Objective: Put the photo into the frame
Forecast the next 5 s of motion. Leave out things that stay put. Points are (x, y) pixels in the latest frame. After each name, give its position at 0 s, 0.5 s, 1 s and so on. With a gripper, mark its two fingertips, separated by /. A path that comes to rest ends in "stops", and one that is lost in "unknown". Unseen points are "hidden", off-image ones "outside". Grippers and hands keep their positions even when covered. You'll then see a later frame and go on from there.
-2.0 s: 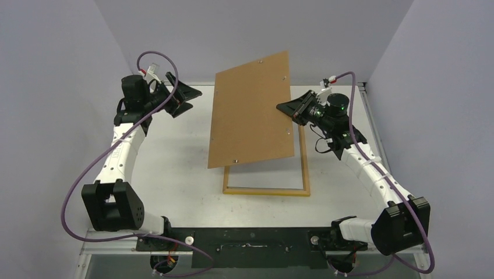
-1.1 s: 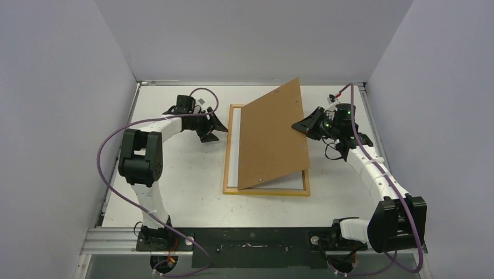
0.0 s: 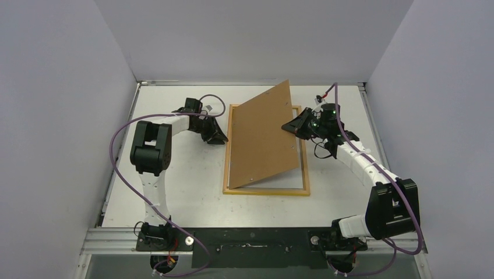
brown backing board: (262, 136) (261, 136) (261, 137) (261, 139) (261, 139) (261, 139) (261, 140) (263, 143) (263, 146) (262, 147) (255, 151)
wooden picture frame: (266, 149) (265, 148) (264, 148) (264, 149) (264, 149) (264, 148) (263, 147) (263, 147) (263, 147) (262, 147) (255, 151)
robot's right gripper: (282, 127)/(283, 127) (281, 128)/(282, 128) (282, 130)/(282, 130) (284, 132)/(284, 132) (284, 132)/(284, 132) (284, 132)/(284, 132) (283, 137)/(286, 138) (280, 144)/(292, 149) (289, 143)/(306, 147) (288, 151)/(305, 155) (278, 158)/(294, 161)

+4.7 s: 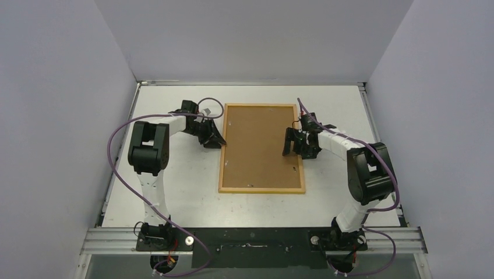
brown backing board: (262, 147) (248, 154) (244, 159) (242, 163) (242, 163) (242, 163) (242, 163) (243, 163) (246, 166) stops
wooden picture frame: (262, 147) (248, 154) (244, 159) (242, 163) (242, 163) (242, 163) (242, 163) (243, 163) (246, 166) stops
robot's left gripper: (223, 147)/(226, 144) (209, 151)/(213, 148) (199, 165)/(209, 160) (203, 166)/(205, 164) (203, 166)/(205, 164) (203, 166)/(205, 164) (203, 166)/(205, 164) (203, 166)/(205, 164) (208, 177)/(211, 176) stops
robot's right gripper: (283, 155)/(299, 158) (268, 167)/(285, 167) (266, 178)/(284, 175) (269, 187)/(284, 185) (272, 187)/(281, 186) (276, 187)/(281, 186) (277, 187)/(281, 186) (276, 187)/(282, 186) (278, 171)/(294, 175) (292, 183)/(309, 192) (290, 183)/(303, 191)

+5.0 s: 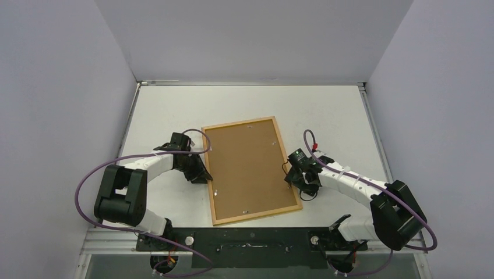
robot's left gripper: (209, 181)/(212, 180) (210, 181)/(212, 180) (207, 173)/(216, 167) (200, 170)/(211, 164) (205, 164)/(212, 161) (207, 163)/(213, 160) (207, 163)/(212, 161) (207, 163)/(211, 161) (207, 163)/(211, 161) (207, 163)/(211, 161) (202, 162)/(213, 156)
robot's right gripper: (291, 184)/(303, 191) (292, 184)/(299, 187) (280, 157)/(296, 161) (271, 143)/(287, 145) (269, 143)/(282, 145) (273, 143)/(282, 145) (275, 143)/(282, 144) (276, 143)/(282, 144) (277, 142)/(281, 142) (277, 140)/(280, 141) (268, 134)/(282, 136)

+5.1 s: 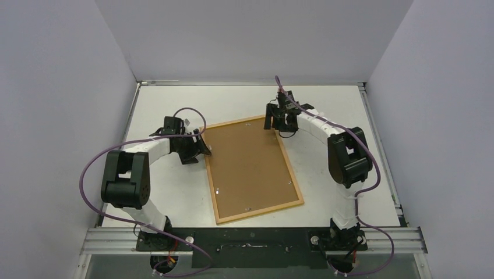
robot's left gripper: (200, 161)/(210, 154) (200, 150)/(210, 144) (201, 148)/(208, 143) (202, 146)/(207, 142) (201, 146)/(206, 143) (201, 147)/(205, 144) (197, 131)/(204, 128) (213, 111)/(219, 108) (227, 116)/(232, 114) (231, 117)/(233, 116) (232, 119)/(235, 118)
robot's right gripper: (265, 128)/(279, 130) (248, 122)/(261, 117) (241, 124)/(250, 115) (247, 125)/(252, 116) (248, 121)/(252, 114) (249, 118)/(251, 114) (252, 114)/(262, 111) (251, 120)/(257, 125) (250, 118)/(254, 123) (247, 117)/(250, 121) (245, 117)/(247, 120)

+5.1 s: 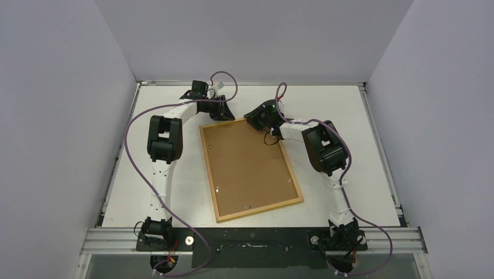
robot's left gripper: (232, 119)/(235, 118) (233, 118)/(235, 117) (226, 108)/(231, 105) (199, 123)/(210, 118) (200, 147)/(203, 145) (205, 147)/(206, 147) (207, 147)/(207, 147) (201, 151)/(203, 150) stops
robot's right gripper: (244, 117)/(246, 120) (243, 115)/(246, 119) (247, 116)/(252, 120) (231, 118)/(237, 121) (214, 137)/(219, 140) (204, 141)/(208, 143) stops

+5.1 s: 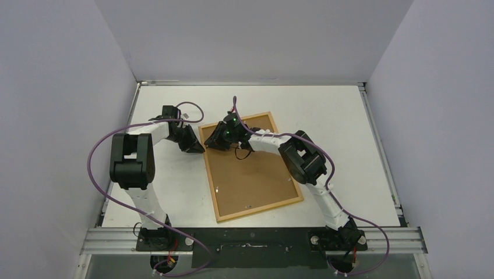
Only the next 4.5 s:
robot's left gripper: (204, 151)/(205, 151) (204, 151)/(204, 151) (204, 151)/(204, 151) (200, 152)/(205, 148) (206, 181)/(211, 177) (210, 182)/(211, 181) stops
robot's right gripper: (204, 144)/(207, 146) (204, 144)/(206, 146) (205, 142)/(209, 145) (222, 131)/(230, 136) (226, 165)/(234, 168) (220, 183)/(225, 184) (212, 187)/(217, 188) (210, 187)/(214, 189) (217, 185)/(222, 187) (212, 187)/(217, 189)

